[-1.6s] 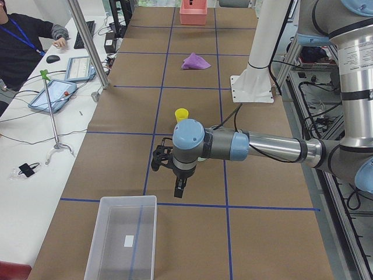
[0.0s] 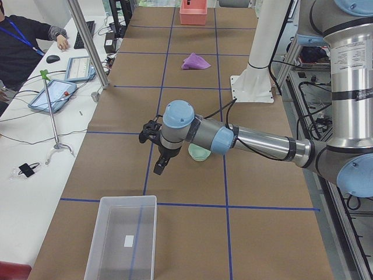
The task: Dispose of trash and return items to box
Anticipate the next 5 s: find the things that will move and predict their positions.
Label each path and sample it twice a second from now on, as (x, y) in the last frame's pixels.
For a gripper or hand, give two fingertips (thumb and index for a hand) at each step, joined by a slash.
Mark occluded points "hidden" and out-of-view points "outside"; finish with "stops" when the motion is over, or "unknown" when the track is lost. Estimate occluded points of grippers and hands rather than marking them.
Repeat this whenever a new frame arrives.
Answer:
yellow cup: hidden hidden hidden (182, 116) (181, 116) (175, 117) (162, 129) (145, 166) (134, 199) (136, 223) (137, 248)
robot's left gripper: (159, 173)/(170, 155) (169, 159)/(176, 143) (176, 137)/(179, 122) (178, 126)/(179, 113) (179, 124)/(180, 118) (180, 118)/(180, 118) (163, 125)/(163, 124) (139, 158)/(139, 158) (128, 219)/(128, 218) (128, 248)/(129, 247) (135, 258)/(135, 256)
robot's right gripper: (188, 5)/(186, 0) (187, 11)/(186, 6) (188, 14)/(186, 8) stops

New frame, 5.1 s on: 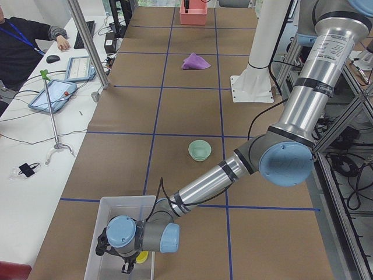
human hand on the right: (59, 47)/(64, 50) (59, 47)/(64, 50) (59, 47)/(64, 50) (59, 47)/(64, 50) (59, 47)/(63, 50) (55, 49)/(58, 52) (52, 50)/(56, 54) stops
robot's left gripper: (134, 261)/(136, 254) (123, 258)/(130, 238) (111, 231)/(120, 206) (144, 185)/(152, 165) (172, 166)/(179, 150) (186, 160)/(192, 147) (192, 159)/(194, 153) (191, 155)/(191, 154) (170, 161)/(170, 160) (128, 189)/(129, 188) (111, 232)/(111, 232)

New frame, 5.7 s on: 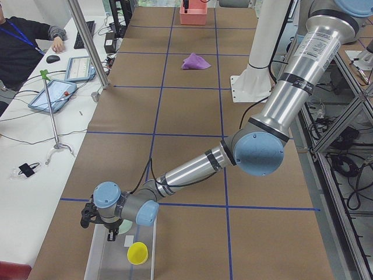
purple cloth: (195, 62) (195, 62) (195, 62) (195, 62) (195, 62) (195, 62) (195, 62) (195, 62) (190, 51) (185, 38) (179, 26)
robot's left gripper: (116, 232)/(116, 232) (117, 232)/(120, 222) (102, 215)/(108, 192) (119, 194)/(124, 172) (129, 189)/(134, 167) (132, 190)/(138, 168) (133, 188)/(139, 166) (133, 186)/(139, 164) (134, 188)/(140, 166) (144, 198)/(148, 176) (168, 216)/(169, 195)
robot's right gripper: (185, 14)/(184, 8) (185, 14)/(183, 8) (183, 15)/(182, 9) (183, 30)/(183, 24) (190, 47)/(190, 40) (193, 54)/(194, 49) (191, 58)/(192, 54) (191, 58)/(192, 54) (189, 52)/(189, 52) (181, 39)/(181, 38) (176, 20)/(176, 20)

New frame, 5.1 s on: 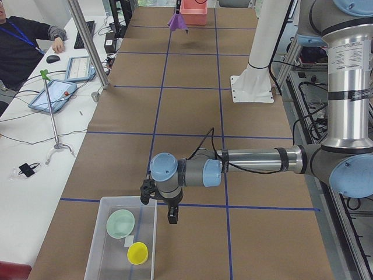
purple cloth: (178, 23) (183, 7) (191, 2) (194, 5) (194, 9) (193, 12) stops
robot's left gripper: (173, 219)/(175, 197) (182, 223)/(185, 201) (181, 222)/(184, 201) (180, 221)/(184, 200) (180, 220)/(184, 199) (180, 220)/(183, 199) (181, 217)/(184, 195) (176, 210)/(180, 189) (173, 207)/(178, 185) stops
robot's right gripper: (176, 16)/(176, 16) outside outside outside (194, 1)/(194, 1) (189, 1)/outside (185, 3)/outside (184, 6)/(184, 2) (185, 7)/(184, 2) (186, 8)/(186, 3) (188, 8)/(188, 3)

